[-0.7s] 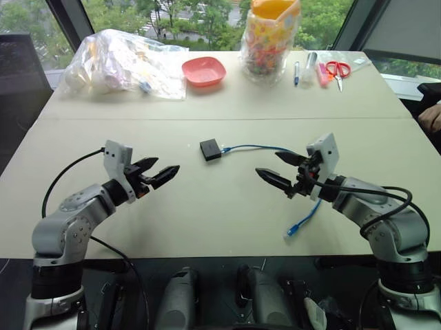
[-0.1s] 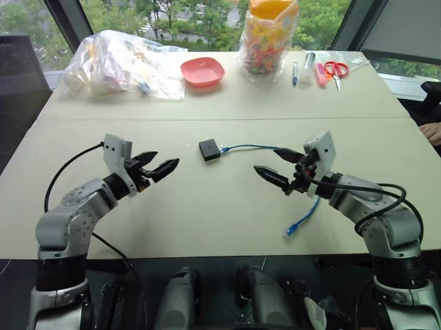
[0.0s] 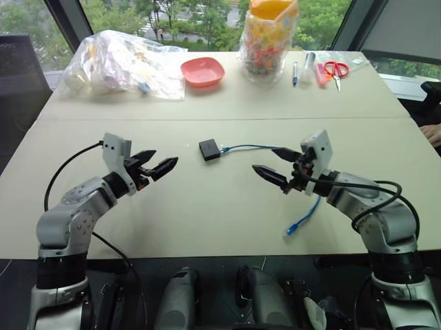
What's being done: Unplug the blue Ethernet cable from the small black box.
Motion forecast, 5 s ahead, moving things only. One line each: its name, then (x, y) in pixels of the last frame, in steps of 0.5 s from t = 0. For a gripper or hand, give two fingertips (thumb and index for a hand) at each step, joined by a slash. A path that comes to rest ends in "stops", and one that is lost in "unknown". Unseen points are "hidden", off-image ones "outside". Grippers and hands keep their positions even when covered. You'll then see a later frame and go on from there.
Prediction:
small black box: (210, 150) (206, 150) (203, 147) (206, 134) (209, 120) (213, 119) (212, 111) (216, 107) (221, 108) (223, 108) (208, 114)
blue Ethernet cable: (294, 173) (290, 172) (287, 171) (289, 168) (292, 166) (293, 165) (292, 155) (299, 150) (305, 151) (309, 150) (337, 158)
left gripper: (178, 157)/(156, 151) (169, 172)/(150, 161) (168, 181)/(150, 169) (195, 151)/(182, 142) (223, 121)/(213, 115) (227, 112)/(220, 110) (223, 97)/(218, 95) (228, 89)/(224, 85) (234, 90)/(230, 86) (236, 90)/(231, 85) (220, 101)/(216, 97)
right gripper: (252, 166)/(271, 149) (232, 164)/(245, 146) (220, 159)/(227, 144) (227, 143)/(231, 134) (233, 127)/(235, 124) (238, 129)/(241, 122) (238, 117)/(241, 114) (238, 105)/(240, 109) (234, 105)/(238, 108) (235, 104)/(238, 108) (273, 101)/(274, 106)
human hand: (421, 128)/(424, 136) (415, 124)/(418, 131) (407, 120)/(411, 127) (408, 121)/(411, 128) (409, 121)/(412, 128) (410, 122)/(413, 129) (411, 123)/(414, 130) (409, 122)/(412, 129) (409, 122)/(412, 129) (408, 122)/(412, 129) (413, 124)/(416, 131)

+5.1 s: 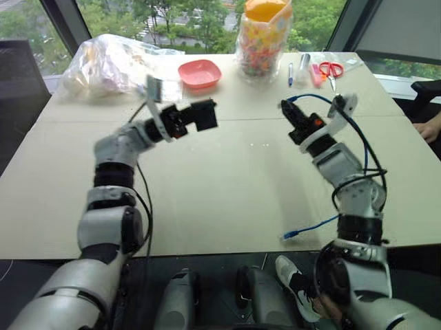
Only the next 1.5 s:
small black box: (205, 115) (233, 128) (236, 141) (239, 152)
blue Ethernet cable: (343, 159) (342, 176) (341, 176) (338, 176)
left gripper: (216, 104)/(212, 100) (245, 119)/(242, 115) (250, 130)/(237, 121) (238, 127)/(220, 113)
right gripper: (282, 100)/(283, 105) (285, 129)/(288, 126) (270, 141)/(285, 137) (263, 156)/(286, 150)

